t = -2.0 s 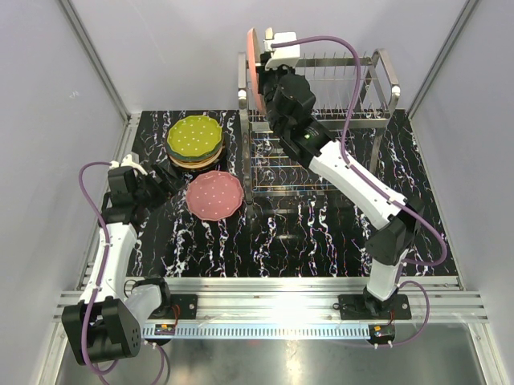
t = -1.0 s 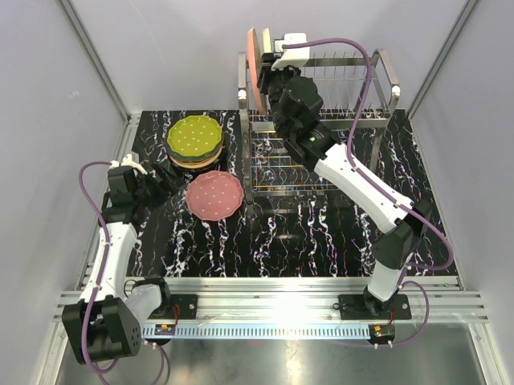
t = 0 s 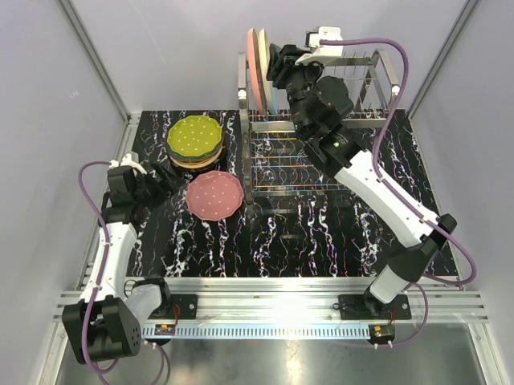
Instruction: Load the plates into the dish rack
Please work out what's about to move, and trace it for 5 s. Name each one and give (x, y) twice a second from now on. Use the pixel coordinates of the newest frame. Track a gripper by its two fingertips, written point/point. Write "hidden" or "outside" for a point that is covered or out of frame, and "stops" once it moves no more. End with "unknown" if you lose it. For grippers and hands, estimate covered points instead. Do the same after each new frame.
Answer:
robot's left gripper: (167, 194)/(183, 181) (167, 196)/(185, 181) (172, 204)/(189, 188) (175, 211)/(195, 197) (175, 215)/(191, 204) (180, 213)/(194, 206) (184, 211)/(191, 208) (188, 209)/(189, 209) (180, 201)/(180, 201) stops
robot's right gripper: (272, 45)/(288, 45) (289, 91)/(305, 85) (310, 163)/(321, 152) (313, 206)/(318, 199) (301, 221)/(305, 216) (280, 236)/(284, 230) (258, 257)/(263, 251) (241, 269)/(247, 259) (221, 267)/(234, 248) (209, 252)/(218, 228) (207, 222)/(216, 200)

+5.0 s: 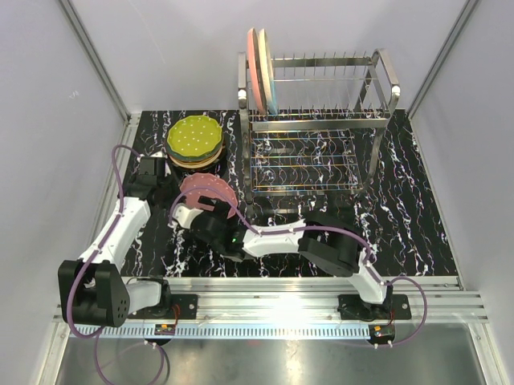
pink polka-dot plate: (208, 197) (208, 202) (209, 208) (207, 231) (218, 243) (233, 232) (230, 229) (235, 196) (269, 42) (348, 24) (299, 53)
robot's left gripper: (183, 200)/(184, 200) (184, 198)/(184, 198) (178, 193)/(191, 187) (167, 192)/(190, 181) stops
robot's right gripper: (206, 221)/(216, 200) (208, 219)/(212, 209) (211, 227)/(213, 221) (207, 252)/(210, 246) (215, 260)/(219, 254) (235, 251)/(241, 245) (236, 253)/(241, 245) (239, 220)/(245, 211) (258, 69)/(271, 62) (337, 7)/(349, 6) (278, 53)/(286, 51)

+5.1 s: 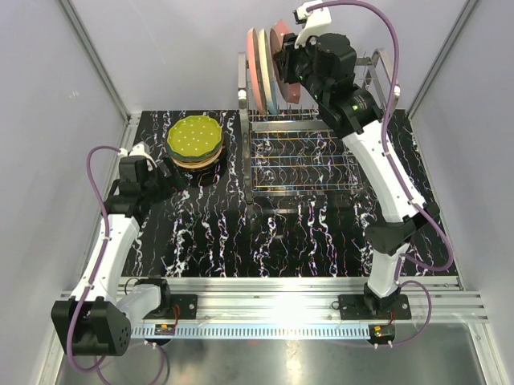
pink polka-dot plate: (285, 62) (288, 51) (289, 48) (290, 55) (289, 61) (279, 61) (282, 67) (282, 71) (281, 72) stops
robot's right gripper: (276, 55)/(283, 53) (279, 43)/(287, 43) (282, 38)/(290, 38) (285, 46)/(293, 46) (279, 53)/(287, 53) (269, 51)/(277, 50) (273, 58)/(281, 58) (273, 63)/(281, 63) (272, 61)/(283, 61) (271, 54)/(286, 54) (283, 44)/(303, 45)

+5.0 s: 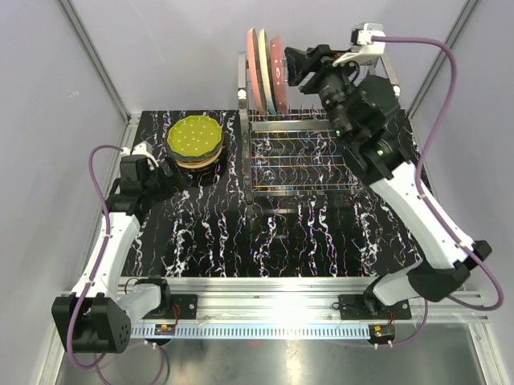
green polka-dot plate: (194, 136) (194, 136) (194, 136) (194, 136) (194, 136) (194, 136) (194, 136) (195, 136) (195, 138) (192, 147) (189, 162)
robot's left gripper: (167, 191)/(190, 179) (160, 193)/(184, 180) (155, 193)/(179, 179) (156, 158)/(178, 145) (164, 157)/(181, 148) (162, 148)/(173, 140) (169, 147)/(177, 141) (171, 147)/(177, 143) (173, 151)/(174, 151) (168, 154)/(168, 154) (162, 163)/(162, 163)
robot's right gripper: (287, 48)/(308, 48) (314, 143)/(328, 136) (317, 203)/(321, 199) (309, 218)/(313, 215) (309, 218)/(312, 216) (307, 219)/(310, 218) (307, 218)/(309, 217) (307, 219)/(309, 218) (307, 221)/(309, 219) (300, 225)/(305, 221) (258, 249)/(272, 231)

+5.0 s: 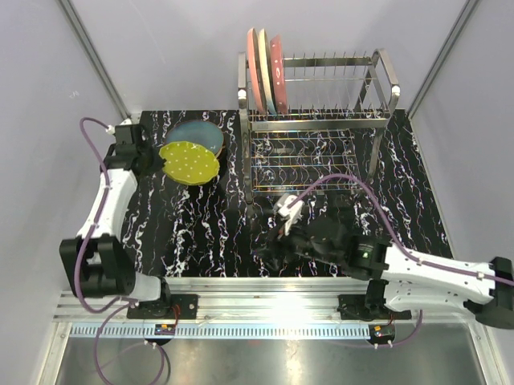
green polka-dot plate: (189, 163) (192, 183) (203, 205) (209, 214) (212, 224) (216, 237) (225, 185) (257, 86) (293, 48) (303, 48) (299, 54)
robot's left gripper: (161, 164)/(162, 164) (163, 185)/(164, 185) (172, 207)/(173, 206) (179, 217)/(180, 217) (180, 211)/(181, 210) (164, 190)/(184, 178) (158, 196)/(182, 184) (159, 195)/(183, 184) (159, 195)/(184, 184) (164, 196)/(187, 185) (166, 196)/(189, 185)
robot's right gripper: (254, 251)/(268, 232) (216, 261)/(233, 231) (202, 260)/(215, 232) (199, 242)/(210, 219) (204, 240)/(206, 234) (207, 253)/(209, 247) (210, 222)/(216, 214) (256, 104)/(267, 98) (292, 52)/(303, 49) (292, 45)/(301, 43) (286, 49)/(295, 48)

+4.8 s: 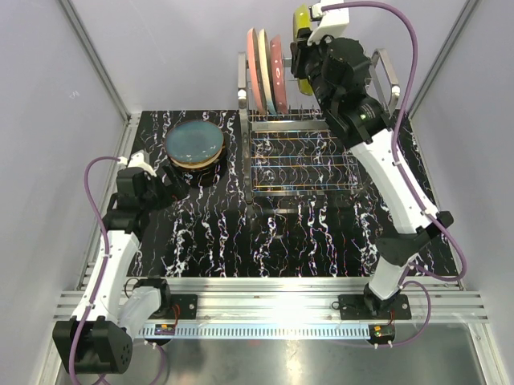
green polka-dot plate: (303, 50) (295, 58) (294, 60) (295, 69) (294, 72) (293, 73) stops
robot's left gripper: (165, 196)/(188, 185) (167, 196)/(190, 186) (168, 196)/(191, 186) (169, 196)/(191, 186) (169, 196)/(192, 186) (169, 196)/(192, 186) (169, 196)/(192, 186) (166, 200)/(189, 188) (161, 193)/(184, 179) (159, 176)/(178, 160) (162, 162)/(176, 149)
robot's right gripper: (292, 44)/(301, 42) (284, 53)/(292, 52) (284, 51)/(292, 51) (286, 62)/(293, 62) (285, 62)/(295, 61) (283, 57)/(296, 56) (285, 49)/(300, 48) (307, 62)/(321, 60) (312, 139)/(318, 135) (282, 214)/(285, 209) (274, 248)/(278, 242)

